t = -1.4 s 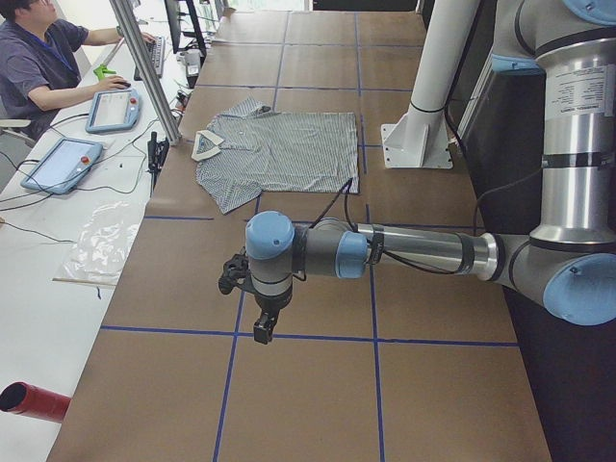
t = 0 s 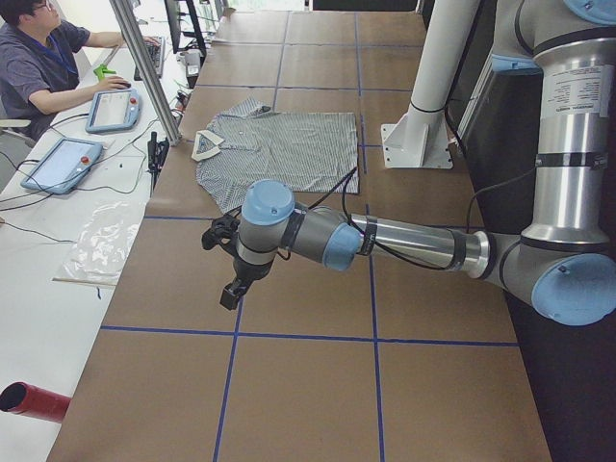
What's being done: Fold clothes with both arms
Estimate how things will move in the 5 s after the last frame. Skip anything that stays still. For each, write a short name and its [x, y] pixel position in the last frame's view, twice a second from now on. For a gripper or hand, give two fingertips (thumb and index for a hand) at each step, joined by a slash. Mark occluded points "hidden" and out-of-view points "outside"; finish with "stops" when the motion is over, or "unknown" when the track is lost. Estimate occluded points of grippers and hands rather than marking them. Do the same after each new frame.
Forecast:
hand (person's left) on the right: [147, 42]/[157, 41] [147, 42]/[156, 40] [146, 41]/[156, 39] [144, 42]/[153, 40] [131, 52]/[136, 55] [135, 49]/[141, 51] [139, 45]/[147, 45] [143, 41]/[152, 40] stops
robot's left gripper: [214, 288]/[242, 266] [192, 264]/[221, 244] [190, 259]/[218, 238] [200, 258]/[227, 237] [203, 254]/[226, 232] [201, 248]/[225, 227] stops
robot's right gripper: [300, 7]/outside [290, 8]/outside [284, 12]/[281, 5] [282, 20]/[278, 13] [262, 34]/[262, 27] [252, 62]/[254, 55] [247, 81]/[249, 74] [249, 93]/[251, 86] [252, 99]/[253, 92] stops

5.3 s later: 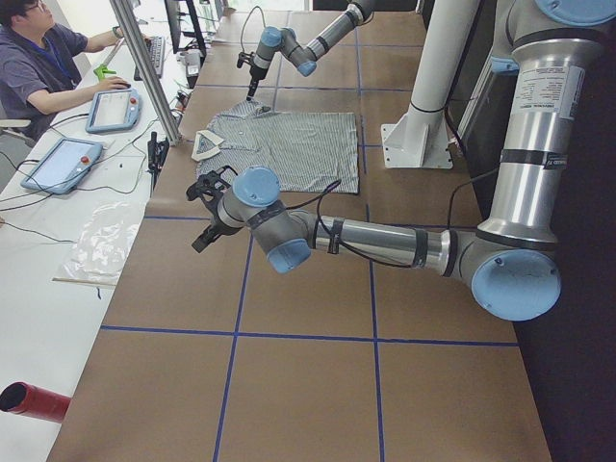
robot's left gripper: [200, 245]/[225, 224] [200, 246]/[225, 224] [201, 246]/[225, 225] [200, 246]/[225, 224] [201, 246]/[225, 225] [200, 243]/[224, 222] [198, 219]/[221, 201] [197, 199]/[210, 180] [202, 203]/[209, 185] [219, 210]/[223, 195] [222, 214]/[226, 200]
robot's right gripper: [250, 103]/[251, 96] [250, 102]/[251, 99] [248, 100]/[248, 100] [243, 104]/[243, 104] [240, 117]/[240, 117] [240, 122]/[242, 118] [232, 101]/[235, 90] [237, 67]/[238, 57] [240, 60]/[240, 51] stops

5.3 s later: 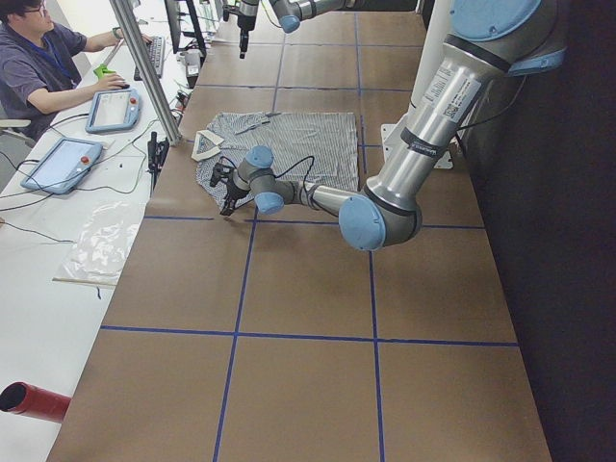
hand (person's right) on the left: [116, 80]/[127, 83] [120, 75]/[131, 76] [124, 71]/[135, 69] [119, 75]/[130, 77] [119, 78]/[130, 80] [121, 79]/[132, 82] [124, 82]/[136, 84] stops
hand (person's left) on the right: [143, 40]/[152, 40] [143, 40]/[152, 40] [143, 40]/[152, 40] [141, 37]/[148, 35] [93, 30]/[92, 25] [57, 21]/[51, 15] [58, 10]/[51, 4] [63, 5]/[55, 1] [65, 8]/[57, 4] [63, 19]/[56, 12] [61, 28]/[55, 19]
robot's left gripper: [223, 214]/[227, 201] [225, 214]/[228, 202] [226, 207]/[226, 207] [225, 189]/[225, 188] [231, 166]/[231, 165] [236, 158]/[236, 158] [240, 155]/[246, 142] [259, 157]/[267, 139] [301, 170]/[306, 150] [337, 188]/[338, 169] [348, 195]/[347, 181]
robot's right gripper: [243, 61]/[242, 51] [243, 61]/[243, 51] [243, 60]/[243, 50] [243, 60]/[243, 51] [243, 61]/[243, 51] [244, 61]/[244, 52] [246, 64]/[246, 54] [277, 84]/[279, 77] [327, 101]/[329, 94] [338, 106]/[340, 98] [338, 106]/[340, 98]

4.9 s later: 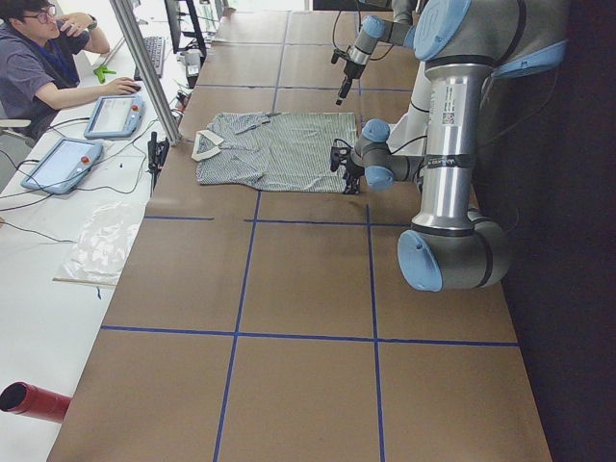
robot's left gripper: [346, 194]/[345, 180] [353, 194]/[352, 184] [355, 193]/[354, 184] [355, 194]/[354, 186] [355, 194]/[354, 186] [355, 194]/[354, 188] [355, 192]/[355, 190] [355, 187]/[355, 187] [356, 179]/[356, 179] stops
robot's right gripper: [338, 106]/[340, 98] [337, 106]/[339, 98] [337, 106]/[339, 98] [337, 106]/[339, 97] [337, 105]/[339, 97] [337, 105]/[339, 97] [337, 105]/[339, 97] [341, 112]/[343, 105] [343, 116]/[345, 110] stops

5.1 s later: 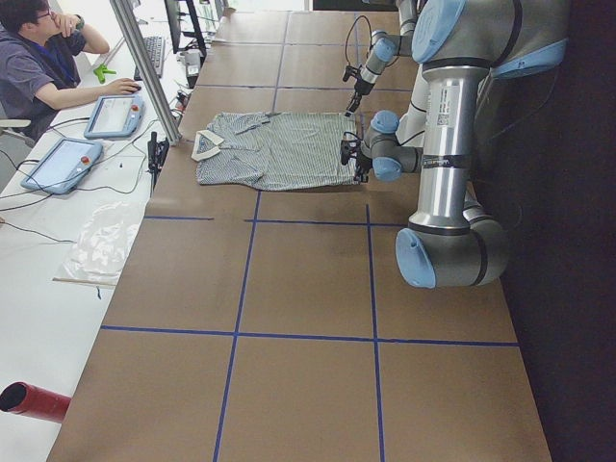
striped polo shirt: [277, 150] [277, 150] [277, 150] [277, 150] [277, 150] [277, 150] [281, 147] [289, 142] [294, 138] [286, 141] [278, 144]
robot's left gripper: [356, 180]/[356, 180] [356, 180]/[356, 180] [356, 180]/[356, 180] [356, 178]/[356, 178] [356, 178]/[356, 178] [357, 179]/[357, 178] [357, 178]/[357, 178] [363, 160]/[363, 160] [370, 116]/[370, 116] [317, 118]/[317, 118] [273, 132]/[274, 132]
robot's right gripper: [347, 117]/[348, 112] [347, 117]/[348, 113] [348, 115]/[348, 115] [348, 108]/[348, 107] [351, 116]/[352, 109] [351, 118]/[352, 113] [351, 115]/[351, 115] [352, 95]/[352, 94] [359, 62]/[359, 62] [325, 60]/[325, 60] [287, 62]/[287, 61]

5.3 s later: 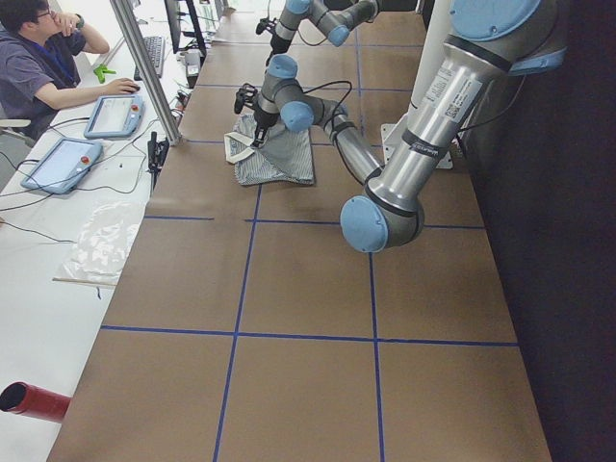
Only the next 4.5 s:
hand (person's right) on the left: [128, 83]/[141, 87] [128, 83]/[141, 87] [129, 83]/[141, 88] [129, 84]/[141, 89] [129, 84]/[141, 89] [129, 84]/[141, 89] [117, 72]/[128, 74] [102, 56]/[111, 56] [85, 41]/[92, 38] [57, 26]/[65, 21]
hand (person's left) on the right: [56, 24]/[51, 14] [58, 19]/[54, 10] [61, 14]/[57, 6] [63, 10]/[59, 3] [61, 14]/[56, 8] [60, 16]/[55, 10] [67, 26]/[66, 20] [77, 37]/[79, 31] [81, 44]/[84, 38] [63, 35]/[60, 26]
robot's left gripper: [255, 148]/[255, 147] [239, 168]/[239, 167] [241, 183]/[241, 182] [250, 177]/[255, 164] [286, 177]/[291, 158] [302, 179]/[303, 167] [305, 181]/[306, 169] [307, 183]/[308, 172] [307, 183]/[308, 174] [309, 180]/[309, 180]
robot's right gripper: [266, 77]/[266, 77] [248, 97]/[248, 97] [247, 104]/[248, 103] [244, 102]/[248, 93] [246, 90]/[249, 79] stops

